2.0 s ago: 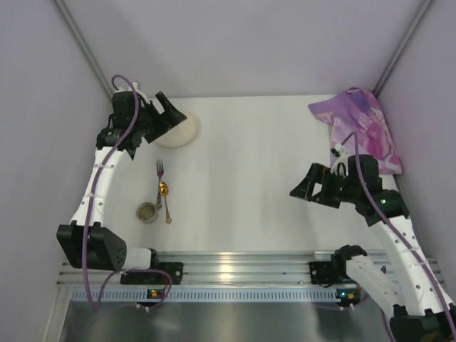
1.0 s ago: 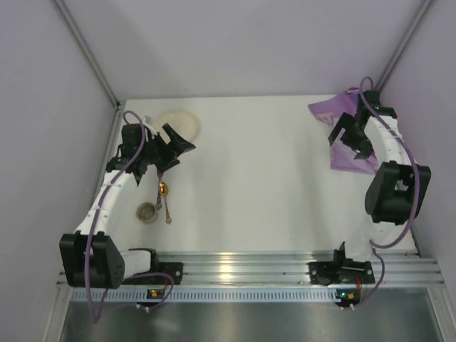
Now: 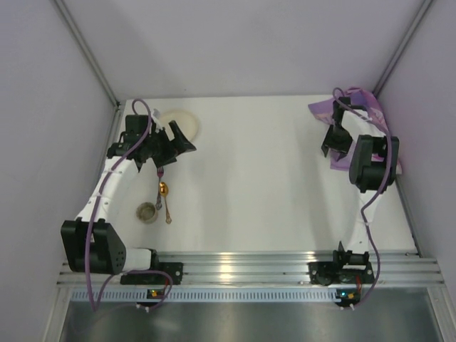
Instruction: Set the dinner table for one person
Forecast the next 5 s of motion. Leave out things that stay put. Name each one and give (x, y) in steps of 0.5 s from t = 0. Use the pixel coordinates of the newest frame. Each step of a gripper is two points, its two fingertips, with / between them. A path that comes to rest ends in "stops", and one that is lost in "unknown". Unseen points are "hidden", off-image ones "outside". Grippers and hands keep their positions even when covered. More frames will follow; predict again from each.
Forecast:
purple printed placemat: (358, 131) (357, 133) (327, 147) (318, 155) (310, 163) (303, 171) (301, 170) (274, 175) (271, 175) stops
robot's left gripper: (176, 159)/(194, 148) (176, 163)/(195, 152) (171, 162)/(190, 151) (171, 173)/(191, 163) (208, 200)/(230, 196) (232, 191)/(243, 188) (237, 185)/(237, 185) (203, 182)/(205, 181) (175, 169)/(198, 162) (150, 155)/(168, 143) (154, 149)/(167, 138)
robot's right gripper: (327, 157)/(338, 160) (330, 163)/(330, 163) (284, 180)/(284, 180) (238, 199)/(260, 200) (266, 207)/(287, 209) (281, 218)/(304, 221) (283, 218)/(307, 220) (284, 215)/(308, 217) (286, 215)/(309, 217) (288, 214)/(312, 216) (289, 208)/(313, 212)

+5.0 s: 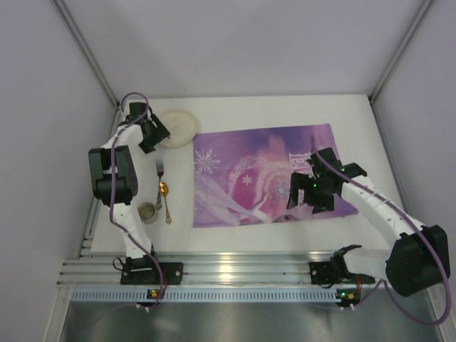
cream plate: (175, 128) (190, 121) (206, 116) (257, 153) (272, 169) stops
gold spoon: (165, 202) (165, 202) (165, 202) (165, 202) (165, 202) (165, 202) (165, 202) (165, 202) (166, 200) (170, 195) (218, 164)
robot's left gripper: (155, 149)/(168, 138) (166, 139)/(166, 139) (189, 126)/(189, 126) (242, 161)/(242, 161) (238, 173)/(248, 170) (184, 162)/(194, 157) (161, 199)/(170, 194) (161, 201)/(169, 197) (164, 199)/(167, 197) (166, 194)/(166, 194) (205, 159)/(205, 159)
robot's right gripper: (288, 207)/(312, 211) (285, 200)/(308, 206) (287, 196)/(311, 201) (300, 204)/(325, 210) (306, 217)/(332, 223) (307, 219)/(333, 224) (303, 220)/(328, 224) (301, 217)/(326, 222) (300, 218)/(325, 223) (300, 217)/(324, 224) (282, 201)/(300, 206)

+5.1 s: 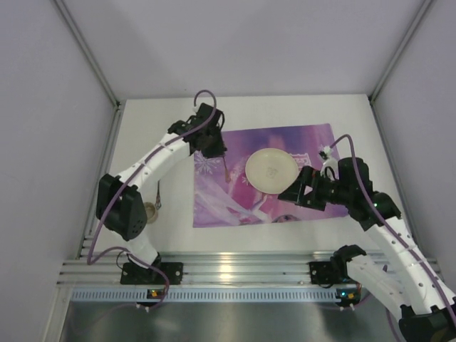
gold spoon: (224, 160) (273, 178) (283, 178) (291, 176) (301, 172) (305, 172) (312, 173) stops
iridescent purple fork: (158, 184) (158, 184) (158, 184) (158, 184) (158, 184) (158, 184) (158, 184) (158, 184) (158, 184) (161, 181) (201, 170)
robot's left gripper: (222, 155)/(222, 155) (273, 172)/(273, 172) (283, 172)/(283, 172) (276, 175)/(282, 174) (238, 183)/(248, 181) (197, 194)/(205, 190) (179, 191)/(187, 188) (156, 185)/(163, 183) (157, 183)/(163, 181) (161, 177)/(161, 177) (202, 160)/(202, 160)
robot's right gripper: (279, 196)/(295, 201) (275, 187)/(290, 193) (280, 196)/(283, 198) (291, 193)/(292, 193) (307, 189)/(307, 189) (305, 183)/(305, 183) (310, 189)/(325, 194) (313, 181)/(332, 187) (316, 193)/(335, 199) stops

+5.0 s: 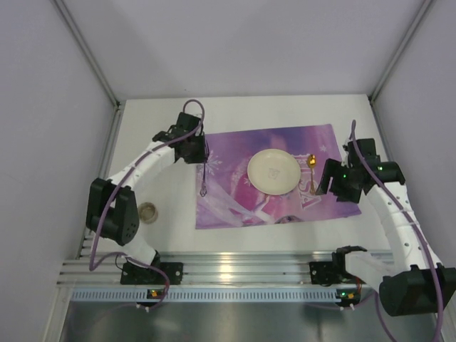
iridescent purple fork: (204, 170) (215, 184) stops
small speckled cup: (147, 212) (147, 212) (147, 212) (147, 212) (147, 212) (171, 195) (201, 174) (228, 158) (240, 149) stops
robot's left gripper: (204, 161)/(204, 161) (215, 178)/(215, 178) (183, 179)/(194, 176) (145, 205)/(155, 200) (147, 208)/(154, 204) (157, 204)/(158, 204) (185, 160)/(186, 160) (231, 150)/(231, 150) (244, 141)/(244, 140) stops
robot's right gripper: (317, 193)/(336, 199) (315, 198)/(334, 203) (316, 202)/(335, 207) (315, 205)/(334, 210) (315, 208)/(334, 213) (314, 209)/(334, 214) (296, 190)/(316, 193) (251, 168)/(271, 164) (242, 160)/(261, 156) (243, 150)/(256, 148) (245, 152)/(254, 150)

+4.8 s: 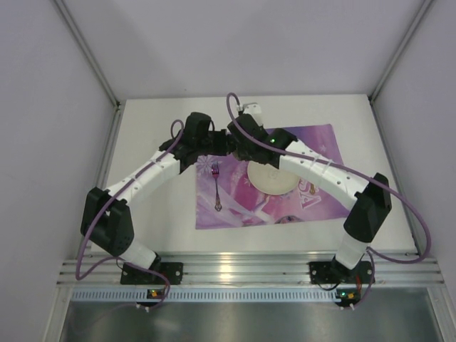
small speckled cup: (239, 149) (239, 151) (265, 177) (272, 180) (274, 180) (275, 180) (273, 174) (270, 164) (270, 158) stops
robot's left gripper: (244, 140)/(244, 140) (245, 144)/(245, 143) (252, 165)/(253, 158) (251, 168)/(253, 162) (240, 182)/(242, 178) (231, 183)/(234, 179) (228, 170)/(230, 168) (247, 166)/(257, 161) (268, 171)/(276, 168) (257, 161)/(269, 159) (261, 155)/(268, 154)
robot's right gripper: (244, 151)/(253, 149) (246, 154)/(255, 152) (260, 154)/(260, 154) (263, 160)/(283, 158) (263, 179)/(287, 177) (267, 180)/(283, 178) (269, 166)/(284, 168) (266, 157)/(274, 169) (264, 148)/(268, 162) (265, 151)/(269, 165) (264, 151)/(268, 166)

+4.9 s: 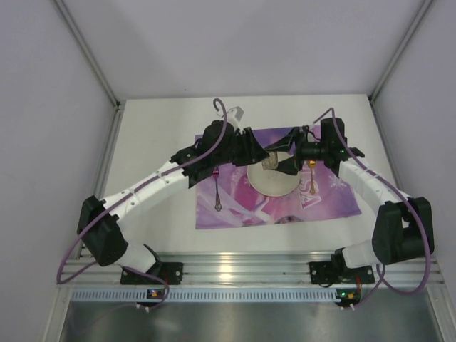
small speckled cup: (269, 160) (271, 157) (275, 142) (272, 142) (270, 143) (271, 141) (286, 134) (289, 137) (295, 137) (298, 137) (299, 137)
robot's left gripper: (259, 156)/(268, 154) (267, 151)/(270, 150) (284, 139)/(285, 139) (288, 138)/(289, 137) (283, 144)/(285, 144) (277, 144)/(279, 145) (294, 134)/(296, 134) (297, 137)/(299, 137) (294, 139)/(311, 139) (296, 98)/(315, 97) (191, 152)/(214, 152)
robot's right gripper: (264, 151)/(268, 166) (266, 147)/(268, 163) (270, 130)/(267, 146) (275, 122)/(266, 144) (283, 116)/(284, 139) (332, 140)/(352, 159) (336, 187)/(361, 204) (338, 196)/(363, 214) (337, 197)/(362, 214) (333, 189)/(358, 206) (317, 173)/(342, 178)

